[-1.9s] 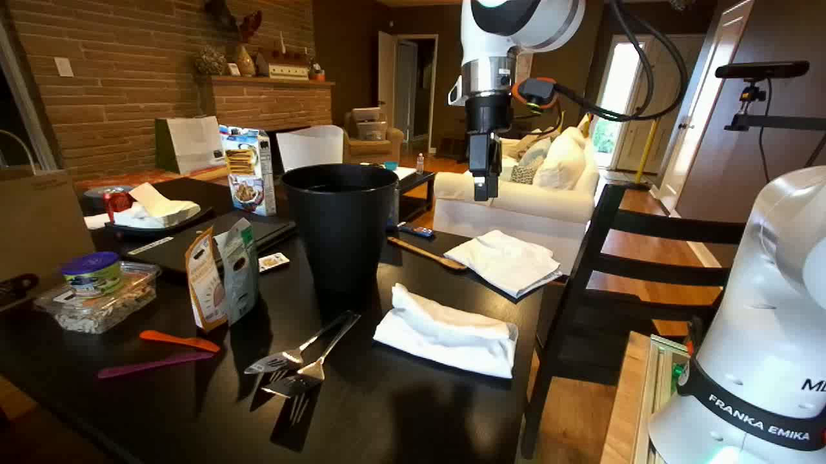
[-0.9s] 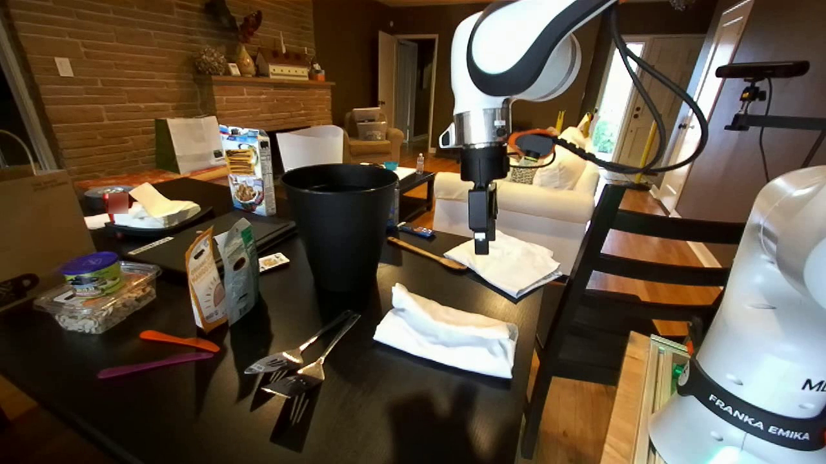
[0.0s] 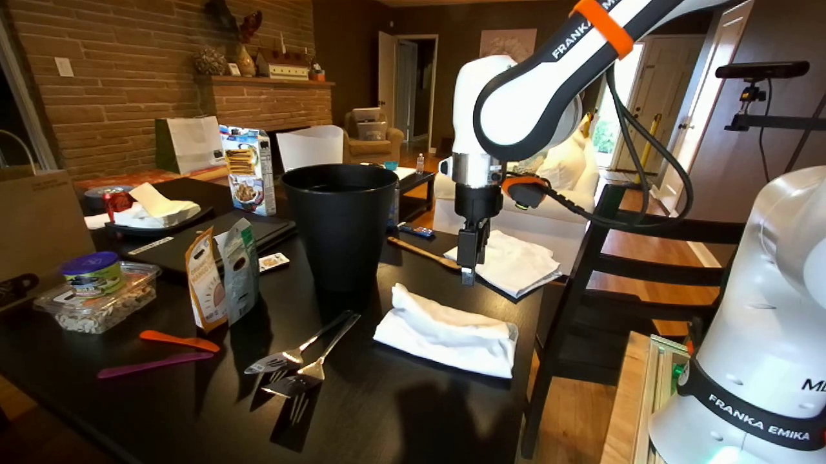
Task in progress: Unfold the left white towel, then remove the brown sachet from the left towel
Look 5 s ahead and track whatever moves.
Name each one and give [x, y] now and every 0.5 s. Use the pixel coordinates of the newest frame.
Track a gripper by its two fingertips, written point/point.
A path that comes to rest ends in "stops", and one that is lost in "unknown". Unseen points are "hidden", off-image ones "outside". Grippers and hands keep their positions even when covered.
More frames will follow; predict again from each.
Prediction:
gripper: [479, 262]/[469, 282] [464, 276]/[452, 302] [463, 291]/[452, 320] [467, 304]/[458, 336] [463, 314]/[458, 332] [464, 305]/[464, 306] [484, 283]/[480, 290] [492, 265]/[479, 286] [493, 286]/[472, 307] [481, 295]/[458, 311] [475, 302]/[451, 314]

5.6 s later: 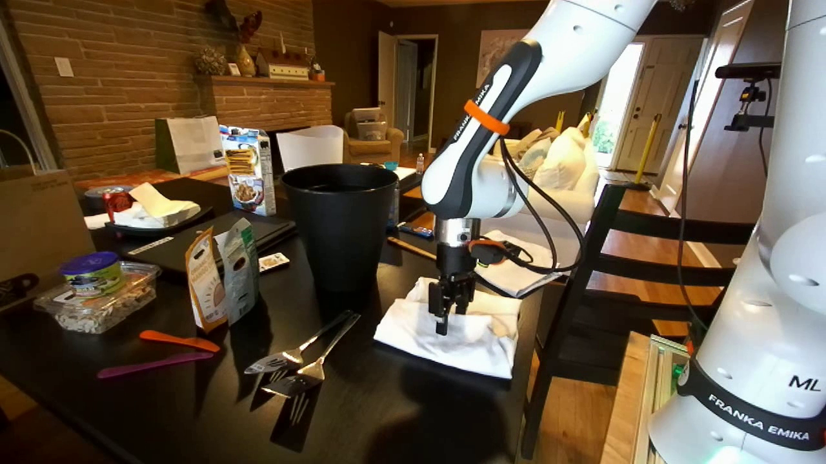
white towel: [453, 326] [447, 331] [446, 333] [445, 335] [438, 352] [430, 369] stops
gripper: [461, 323]/[443, 332] [446, 330]/[441, 333] [436, 335]/[435, 336] [429, 357]/[428, 357] [431, 370]/[429, 372] [438, 327]/[430, 335] [460, 297]/[450, 305] [458, 307]/[446, 317] [438, 320]/[424, 332] [419, 326]/[406, 337] [409, 341]/[405, 345]

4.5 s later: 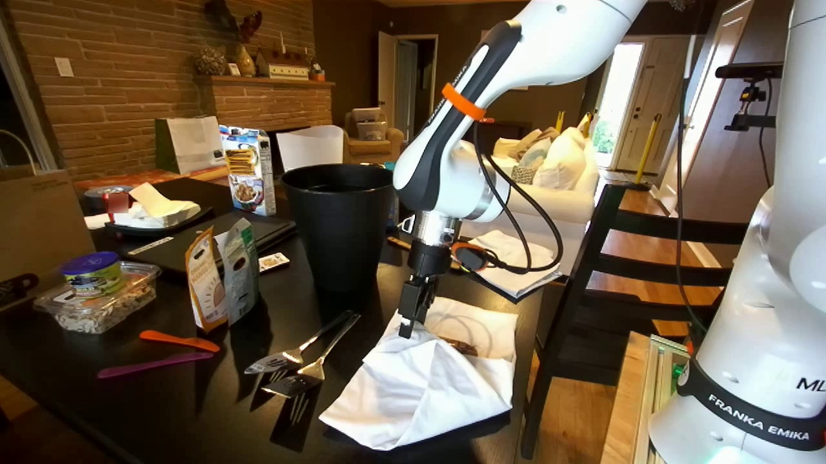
gripper: [419, 325]/[407, 336] [410, 340]/[405, 345] [405, 345]/[405, 346] [406, 362]/[404, 364] [410, 368]/[397, 375] [419, 336]/[405, 348] [438, 316]/[436, 338] [461, 314]/[459, 342] [464, 320]/[458, 349] [460, 332]/[452, 360] [454, 346]/[449, 360]

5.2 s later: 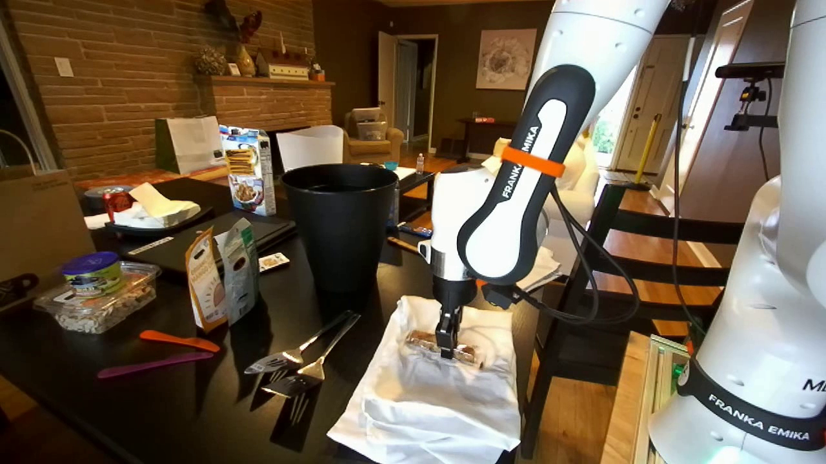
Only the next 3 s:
brown sachet: [444, 349] [447, 319] [450, 289] [454, 286] [456, 295] stops
gripper: [450, 346]/[447, 355] [442, 321]/[438, 328] [451, 279]/[447, 285] [460, 282]/[457, 289] [456, 266]/[448, 284] [454, 229]/[442, 250] [467, 207]/[453, 226]

